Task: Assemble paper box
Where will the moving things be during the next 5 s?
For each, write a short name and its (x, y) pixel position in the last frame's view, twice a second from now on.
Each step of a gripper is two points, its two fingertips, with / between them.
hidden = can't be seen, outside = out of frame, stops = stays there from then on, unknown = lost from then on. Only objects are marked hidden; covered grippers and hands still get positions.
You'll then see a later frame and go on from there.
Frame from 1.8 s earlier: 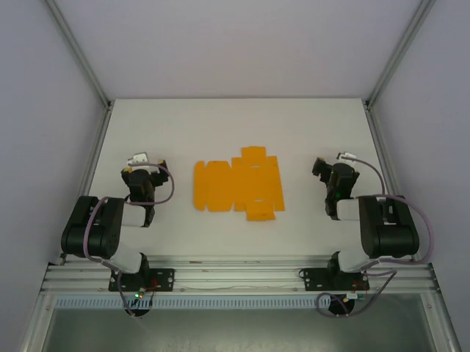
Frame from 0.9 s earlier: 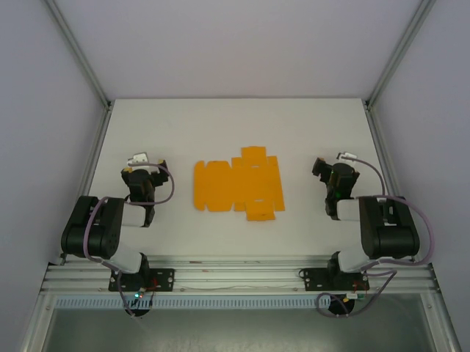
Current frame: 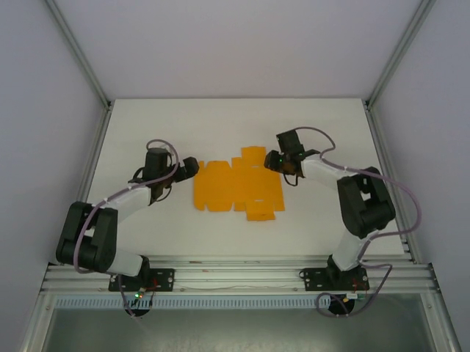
orange paper box: (241, 185) (241, 185) (242, 181) (245, 163) (249, 140) (250, 135) (249, 149) (246, 186) (247, 191) (245, 190) (241, 186)
robot's left gripper: (175, 169)/(196, 162) (195, 180)/(212, 174) (213, 173)/(220, 170) (219, 156)/(220, 156) (218, 129)/(219, 129) (217, 127)/(217, 127) (188, 134)/(208, 133) (180, 146)/(204, 142) (197, 131)/(221, 130) (210, 141)/(233, 146) (215, 142)/(238, 149)
robot's right gripper: (265, 162)/(273, 162) (264, 171)/(272, 172) (263, 169)/(270, 171) (274, 152)/(291, 155) (289, 138)/(298, 138) (290, 144)/(292, 143) (287, 155)/(288, 155) (272, 165)/(272, 165) (263, 161)/(263, 161) stops

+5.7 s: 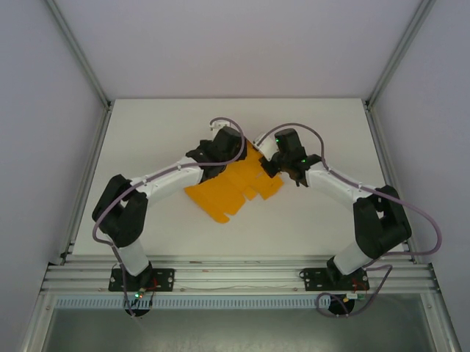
robot's left gripper: (214, 141)/(241, 141) (166, 150)/(191, 145) (179, 158)/(202, 155) (185, 163)/(206, 161) (188, 160)/(209, 164) (194, 160)/(214, 169) (189, 163)/(211, 172) (207, 151)/(209, 151) (215, 153)/(215, 153) (218, 165)/(219, 165) (213, 179)/(219, 181)

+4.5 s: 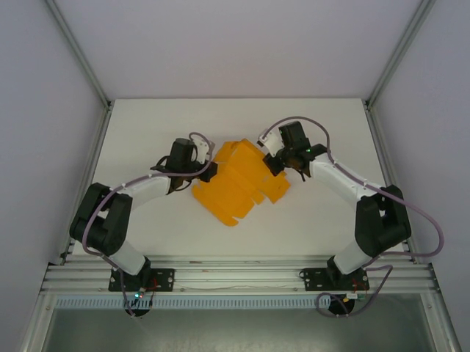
orange paper box: (238, 180) (237, 174) (235, 179) (234, 182) (241, 184) (249, 187) (249, 177) stops
robot's left gripper: (219, 165)/(219, 166) (213, 178)/(219, 181) (175, 151)/(199, 151) (188, 160)/(210, 161) (196, 166)/(217, 169) (181, 163)/(204, 162) (189, 151)/(211, 153) (204, 160)/(221, 164) (216, 160)/(229, 165) (221, 157)/(231, 160) (228, 154)/(229, 155)
robot's right gripper: (262, 158)/(262, 157) (261, 154)/(261, 153) (260, 160)/(260, 160) (259, 159)/(259, 159) (259, 157)/(259, 157) (256, 157)/(256, 157) (252, 143)/(252, 142) (251, 151)/(250, 151) stops

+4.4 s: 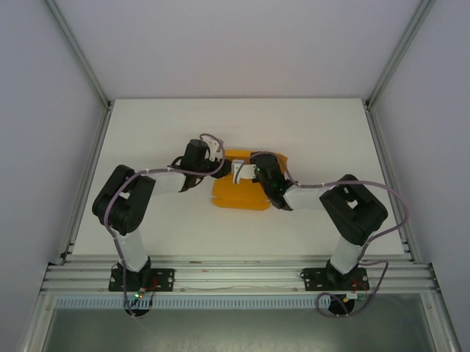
robot's left gripper: (220, 158)/(231, 162) (228, 155)/(229, 155) (226, 154)/(231, 154) (226, 161)/(228, 161) (227, 162)/(228, 162) (231, 165)/(232, 166) (230, 165)/(232, 166) (224, 161)/(234, 164) (228, 160)/(229, 160) (221, 156)/(223, 157) (218, 154)/(220, 154)
robot's right gripper: (249, 154)/(249, 154) (250, 154)/(250, 153) (250, 153)/(250, 152) (250, 154)/(250, 154) (252, 164)/(257, 145) (250, 142)/(263, 124) (240, 157)/(250, 139) (239, 157)/(249, 139) (239, 157)/(247, 140) (249, 155)/(268, 136) (267, 154)/(289, 138)

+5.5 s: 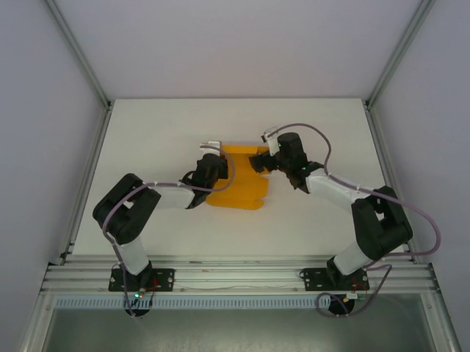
orange paper box: (240, 175) (241, 171) (242, 169) (240, 170) (240, 171) (240, 171) (239, 173) (239, 173) (241, 171) (246, 166) (247, 163)
robot's right gripper: (251, 158)/(271, 142) (261, 153)/(286, 143) (277, 165)/(303, 158) (264, 157)/(289, 149) (258, 158)/(282, 150) (294, 148)/(321, 144) (278, 155)/(291, 147) (257, 166)/(265, 156) (252, 157)/(260, 149) (257, 146)/(259, 144) (261, 133)/(262, 132)

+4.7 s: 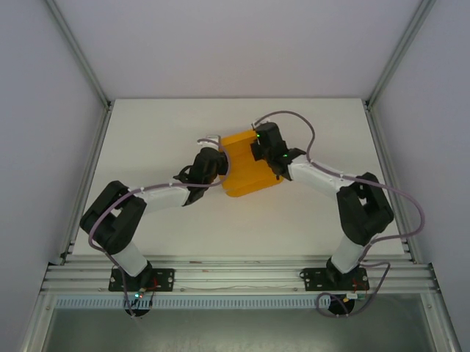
orange paper box: (248, 164) (247, 162) (245, 163) (242, 173) (238, 183) (236, 191) (238, 192) (239, 192) (239, 192) (235, 181) (234, 173)
robot's left gripper: (223, 151)/(224, 151) (226, 147)/(227, 147) (224, 146)/(225, 146) (226, 141)/(227, 141) (236, 159)/(236, 160) (240, 171)/(240, 172) (245, 171)/(246, 176) (248, 136)/(253, 162) (175, 125)/(203, 127) (159, 148)/(187, 144) (154, 148)/(182, 142)
robot's right gripper: (257, 139)/(259, 139) (261, 133)/(262, 133) (245, 146)/(267, 136) (287, 135)/(317, 135) (301, 149)/(330, 152) (303, 152)/(332, 156) (301, 154)/(329, 157) (303, 154)/(333, 154) (256, 173)/(269, 158) (244, 176)/(247, 172) (256, 178)/(258, 177)

